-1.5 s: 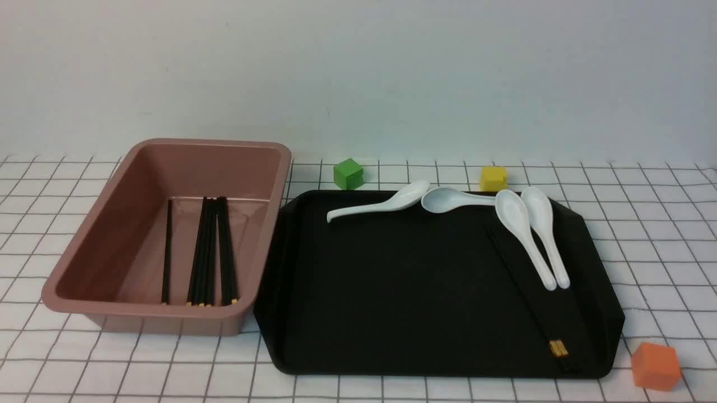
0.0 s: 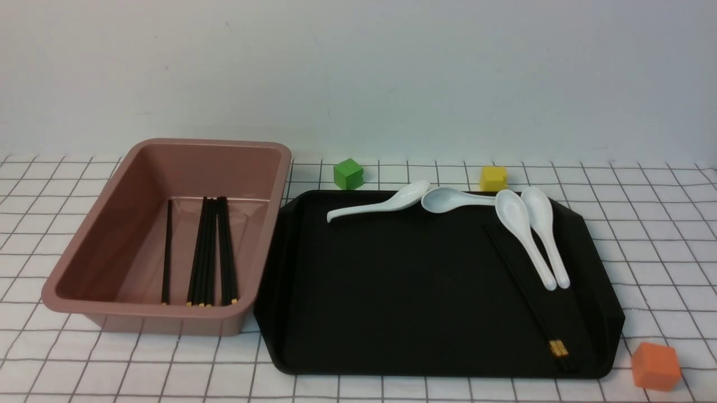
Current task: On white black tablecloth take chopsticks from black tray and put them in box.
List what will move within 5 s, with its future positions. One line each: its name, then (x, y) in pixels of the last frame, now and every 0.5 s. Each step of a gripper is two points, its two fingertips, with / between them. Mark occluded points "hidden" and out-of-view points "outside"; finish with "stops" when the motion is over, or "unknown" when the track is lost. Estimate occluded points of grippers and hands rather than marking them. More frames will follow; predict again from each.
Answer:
black chopstick with gold band: (524, 298) (524, 298) (524, 298) (524, 298) (509, 286) (433, 229) (356, 171) (213, 210) (182, 246) (176, 253) (174, 253)
black chopstick with gold band: (529, 297) (529, 297) (529, 297) (529, 297) (513, 285) (436, 228) (358, 171) (218, 208) (205, 243) (208, 250) (208, 250)
robot's right gripper: outside outside outside (570, 328)/(595, 328) (540, 349)/(563, 344) (551, 345)/(564, 343) (367, 237)/(379, 238) (191, 234)/(207, 233) (242, 188)/(245, 188) (634, 44)/(635, 43) (699, 318)/(700, 317)

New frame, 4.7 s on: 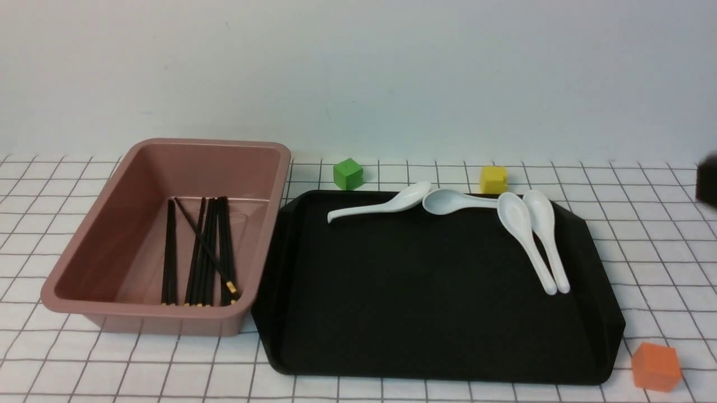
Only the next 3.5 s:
robot's right gripper: (692, 168)/(693, 168) outside outside outside outside stops

